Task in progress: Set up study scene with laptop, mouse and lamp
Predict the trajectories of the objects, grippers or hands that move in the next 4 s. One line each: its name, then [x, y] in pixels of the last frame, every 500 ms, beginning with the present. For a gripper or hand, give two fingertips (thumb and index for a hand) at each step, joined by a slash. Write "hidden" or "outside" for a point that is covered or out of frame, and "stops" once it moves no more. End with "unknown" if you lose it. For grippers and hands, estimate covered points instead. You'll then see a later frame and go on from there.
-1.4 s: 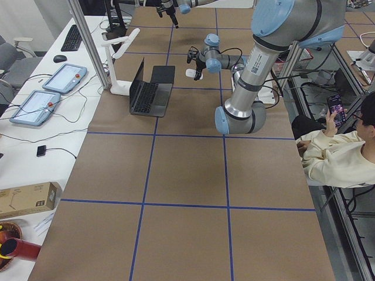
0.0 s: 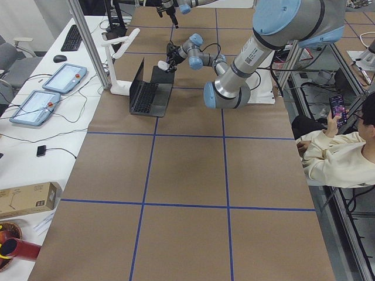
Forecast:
white computer mouse: [166, 66] [164, 70] [162, 74] [160, 77] hidden hidden hidden hidden [160, 77]
human hand: [340, 116]/[331, 110] [331, 111]/[328, 111] [334, 113]/[328, 110] [339, 115]/[329, 109] stops
robot's left gripper: [166, 73]/[166, 66] [164, 76]/[164, 70] [164, 76]/[164, 68] [165, 72]/[165, 62] [172, 69]/[173, 60] [168, 85]/[169, 75] [153, 112]/[156, 101] [133, 145]/[138, 131] [118, 184]/[125, 166]
robot's right gripper: [178, 29]/[175, 23] [178, 29]/[175, 23] [178, 29]/[174, 23] [177, 28]/[174, 22] [172, 26]/[171, 20] [167, 24]/[167, 18] [166, 19]/[166, 13] [170, 13]/[170, 7] [174, 9]/[174, 3]

